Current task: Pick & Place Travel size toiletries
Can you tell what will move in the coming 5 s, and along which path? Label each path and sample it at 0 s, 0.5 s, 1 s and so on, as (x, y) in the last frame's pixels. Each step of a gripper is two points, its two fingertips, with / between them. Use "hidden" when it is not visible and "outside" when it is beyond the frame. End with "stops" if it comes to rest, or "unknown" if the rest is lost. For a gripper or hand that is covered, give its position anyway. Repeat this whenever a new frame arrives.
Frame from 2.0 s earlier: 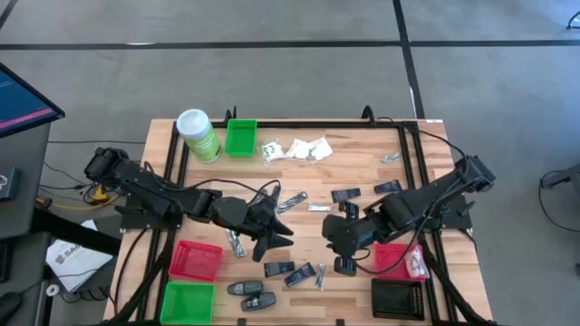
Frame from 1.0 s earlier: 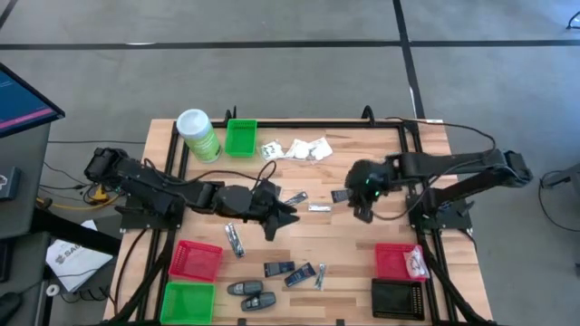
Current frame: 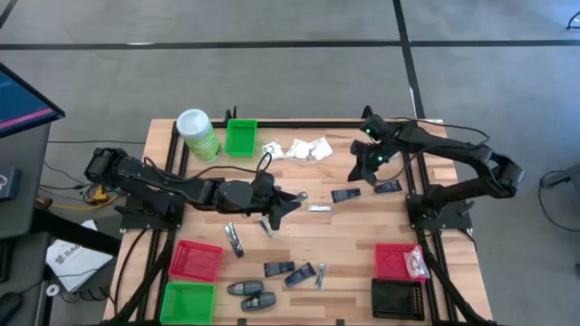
robot's right gripper: (348, 182)/(348, 180) (359, 191)/(356, 184) (357, 195)/(353, 184) (355, 197)/(351, 186) (357, 199)/(353, 188) (355, 198)/(351, 187) (356, 200)/(352, 188) stops

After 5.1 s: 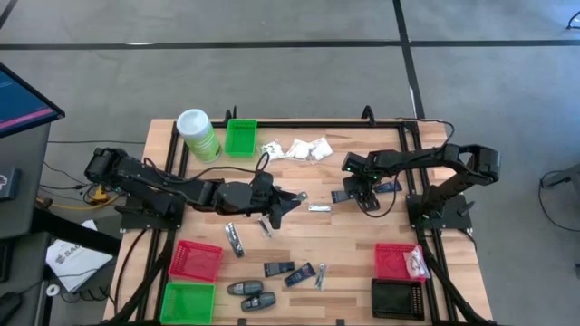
dark navy toiletry tube: (345, 195) (345, 196) (345, 197) (343, 195) (342, 192) (341, 200) (343, 221) (347, 246) (357, 269) (374, 285) (386, 291)
robot's left gripper: (297, 196)/(301, 202) (297, 196)/(301, 201) (297, 196)/(301, 201) (297, 196)/(301, 201) (296, 197)/(300, 203) (293, 204)/(297, 211) (287, 221)/(291, 228) (279, 248)/(281, 255) (272, 255)/(275, 263) stops
robot's right gripper: (357, 201)/(355, 191) (355, 201)/(353, 193) (355, 202)/(354, 195) (353, 199)/(352, 193) (351, 196)/(351, 190) (351, 203)/(350, 197) (348, 219)/(346, 212) (357, 250)/(355, 242) (373, 275)/(371, 265) (392, 293)/(390, 283) (405, 302)/(405, 292)

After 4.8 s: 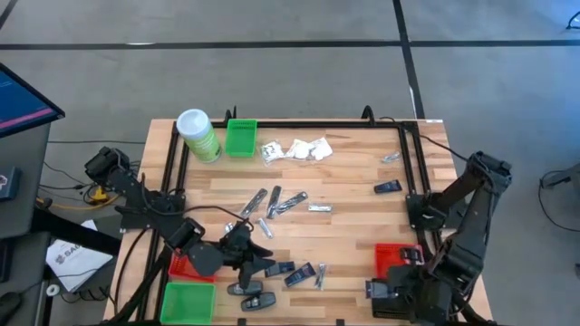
dark navy toiletry tube: (382, 290) (392, 293) (392, 292) (395, 292) (396, 297) (396, 301) stops
robot's left gripper: (273, 254)/(276, 262) (273, 255)/(276, 263) (271, 261)/(273, 269) (269, 263)/(271, 271) (269, 263)/(271, 272) (269, 264)/(271, 272) (269, 264)/(271, 272) (270, 262)/(271, 270) stops
robot's right gripper: (399, 298)/(399, 289) (409, 305)/(409, 296) (408, 303)/(408, 294) (411, 303)/(412, 294) (413, 308)/(413, 299) (410, 312)/(410, 304) (412, 316)/(411, 300) (402, 293)/(403, 280) (380, 268)/(381, 258) (390, 293)/(389, 286) (407, 313)/(406, 306)

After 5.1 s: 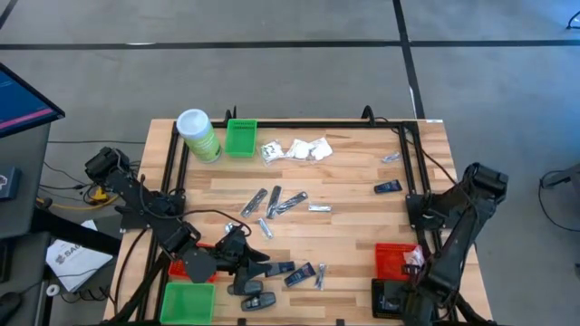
robot's right gripper: (407, 309)/(407, 303) (408, 306)/(408, 300) (397, 293)/(397, 287) (411, 302)/(411, 302) (412, 313)/(412, 313) (411, 319)/(410, 303) (411, 314)/(410, 306) (404, 308)/(404, 308) (400, 311)/(400, 311) (399, 313)/(399, 313) (398, 307)/(398, 307)

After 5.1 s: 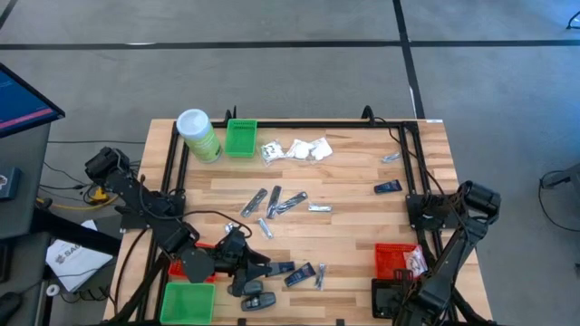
robot's left gripper: (271, 261)/(272, 270) (271, 261)/(272, 270) (271, 261)/(272, 270) (271, 261)/(272, 269) (271, 259)/(273, 267) (277, 248)/(280, 255) (284, 227)/(288, 233) (284, 212)/(289, 217) (281, 212)/(286, 218) stops
robot's right gripper: (398, 307)/(398, 307) (398, 302)/(398, 302) (401, 305)/(401, 302) (390, 267)/(391, 263) (380, 227)/(381, 223) (341, 215)/(342, 211) (328, 212)/(328, 209) (326, 215)/(326, 211) (323, 211)/(322, 203) (325, 216)/(323, 203) (327, 219)/(325, 207)

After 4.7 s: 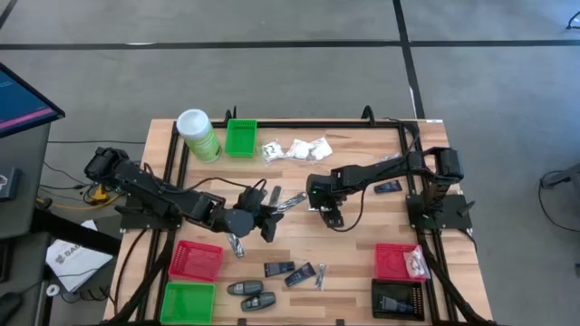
small silver nail clipper: (320, 207) (320, 209) (320, 209) (320, 195) (317, 176) (312, 174) (309, 177) (307, 162) (305, 155) (302, 159) (302, 154)
robot's left gripper: (278, 209)/(284, 214) (278, 209)/(284, 215) (278, 208)/(284, 214) (279, 207)/(285, 213) (283, 204)/(289, 210) (295, 185)/(299, 191) (297, 174)/(301, 183) (301, 167)/(304, 178) (298, 155)/(301, 161) stops
robot's right gripper: (325, 217)/(323, 204) (326, 218)/(325, 208) (327, 214)/(327, 211) (321, 202)/(321, 198) (320, 182)/(320, 179) (313, 182)/(313, 178) (313, 185)/(312, 181) (307, 174)/(307, 170) (307, 159)/(308, 154) (303, 167)/(304, 163) (306, 160)/(307, 156)

